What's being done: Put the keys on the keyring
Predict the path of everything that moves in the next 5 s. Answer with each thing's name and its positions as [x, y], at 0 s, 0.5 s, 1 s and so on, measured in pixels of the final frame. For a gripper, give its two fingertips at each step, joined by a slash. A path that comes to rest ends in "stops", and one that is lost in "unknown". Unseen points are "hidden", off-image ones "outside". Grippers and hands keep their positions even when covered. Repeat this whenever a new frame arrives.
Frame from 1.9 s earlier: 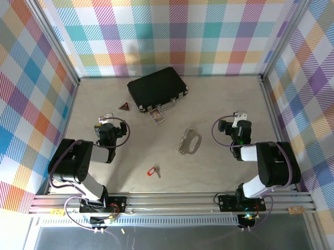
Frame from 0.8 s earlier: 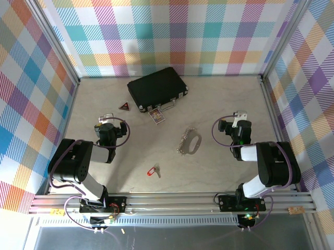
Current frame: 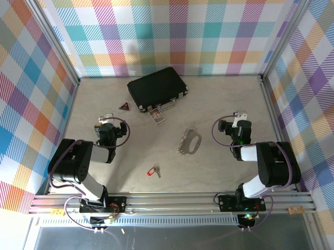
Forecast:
robot's left gripper: [103, 124]/[120, 121] [103, 124]/[120, 121] [103, 124]/[120, 121] [103, 124]/[120, 121] [104, 124]/[121, 122] [108, 114]/[125, 111] [136, 126]/[152, 125] [147, 131]/[161, 131] [149, 131]/[163, 132] stops
robot's right gripper: [224, 119]/[241, 121] [224, 119]/[241, 121] [224, 119]/[241, 121] [224, 119]/[241, 121] [224, 120]/[241, 121] [225, 108]/[243, 113] [199, 139]/[215, 142] [187, 154]/[200, 156] [184, 151]/[193, 153] [183, 153]/[190, 154] [182, 153]/[187, 154]

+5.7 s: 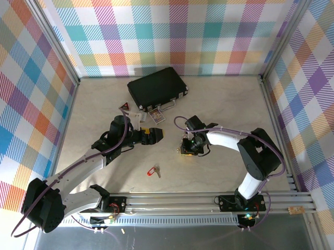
metal keyring holder with rings: [189, 141] [189, 141] [189, 140] [191, 135] [196, 131] [196, 142] [183, 143] [176, 134] [173, 143] [174, 138] [172, 141]
robot's left gripper: [151, 131]/[164, 132] [151, 131]/[164, 132] [151, 131]/[164, 132] [152, 127]/[164, 128] [151, 123]/[164, 125] [152, 119]/[164, 124] [161, 120]/[167, 128] [161, 119]/[163, 129] [165, 120]/[166, 128] [172, 123]/[172, 128] [174, 125]/[173, 128]
robot's right gripper: [182, 154]/[185, 154] [183, 154]/[184, 154] [183, 153]/[184, 153] [188, 147]/[188, 147] [197, 139]/[197, 139] [197, 132]/[197, 132] [186, 129]/[186, 129] [178, 126]/[178, 126] stops

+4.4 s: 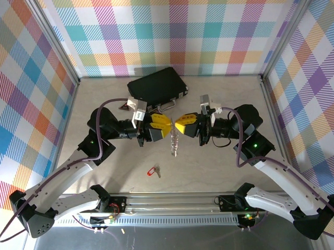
metal keyring holder with rings: [174, 138] [172, 140] [174, 139] [172, 145] [172, 141] [166, 138] [168, 147] [167, 150] [167, 149] [167, 147] [167, 146]
robot's left gripper: [171, 122]/[171, 128] [174, 125]/[173, 129] [173, 126]/[173, 127] [172, 129]/[172, 129] [171, 131]/[171, 131] [166, 134]/[166, 135] [165, 137]/[165, 138] [165, 138]/[165, 138] [165, 139]/[165, 139] [164, 135]/[165, 144] [164, 131]/[166, 141]
robot's right gripper: [176, 124]/[176, 123] [176, 125]/[176, 124] [176, 125]/[176, 125] [175, 127]/[175, 127] [179, 132]/[180, 124] [179, 136]/[181, 127] [174, 139]/[175, 130] [169, 142]/[170, 135] [167, 140]/[167, 139] [169, 139]/[169, 139] [169, 136]/[169, 136]

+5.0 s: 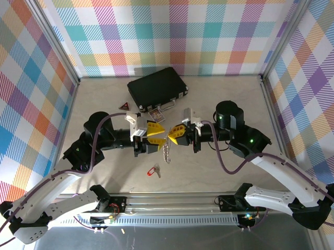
robot's left gripper: [164, 131]/[166, 141] [166, 130]/[166, 138] [166, 132]/[166, 137] [166, 133]/[166, 136] [167, 132]/[167, 136] [167, 133]/[167, 134] [166, 137]/[166, 138] [166, 137]/[166, 138] [166, 137]/[166, 138] [165, 131]/[166, 143] [165, 131]/[166, 138]

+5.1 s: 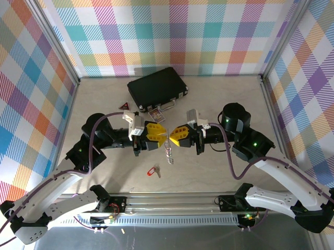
metal keyring holder with rings: [169, 147] [168, 147] [168, 146] [165, 145] [162, 143] [159, 144] [154, 149] [149, 153] [144, 156] stops
key with red tag: [154, 171] [154, 171] [154, 171] [154, 171] [154, 171] [154, 171] [154, 171] [154, 172] [154, 173] [156, 172] [162, 174]
robot's left gripper: [166, 131]/[167, 138] [168, 133]/[169, 136] [168, 134]/[168, 134] [166, 133]/[166, 134] [161, 132]/[161, 132] [155, 135]/[156, 135] [152, 139]/[153, 139] [146, 145]/[146, 145] [141, 146]/[141, 146] [138, 148]/[138, 148] [137, 148]/[138, 148]
robot's right gripper: [170, 138]/[170, 137] [170, 137]/[170, 137] [170, 140]/[170, 134] [176, 145]/[179, 128] [176, 145]/[186, 135] [169, 153]/[179, 148] [156, 164]/[164, 160] [147, 168]/[154, 163] [151, 172]/[156, 168] [155, 169]/[156, 168] [160, 169]/[160, 169]

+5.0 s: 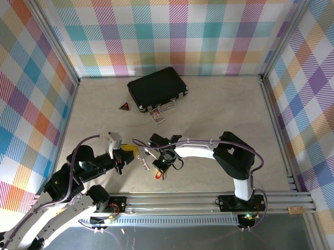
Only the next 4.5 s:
metal keyring holder with rings: [142, 157] [144, 156] [148, 154] [149, 153] [149, 153] [149, 153] [149, 152] [148, 152] [151, 154] [159, 152]
key with red tag: [161, 174] [177, 172] [184, 165] [185, 165] [185, 165] [185, 165] [185, 165] [184, 165] [183, 159] [180, 146]
robot's left gripper: [137, 148]/[138, 148] [142, 144]/[142, 145] [146, 143]/[146, 143] [146, 141]/[147, 142] [147, 141]/[147, 141] [146, 141]/[146, 141] [146, 141]/[146, 141] [146, 141]/[146, 141] [148, 143]/[148, 144] [157, 142]/[157, 143]
robot's right gripper: [159, 169]/[159, 169] [181, 165]/[181, 165] [185, 159]/[186, 159] [185, 160]/[188, 159] [184, 160]/[187, 159] [185, 159]/[187, 159] [185, 160]/[187, 159] [186, 160]/[186, 160] [183, 154]/[183, 154] [181, 137]/[181, 137]

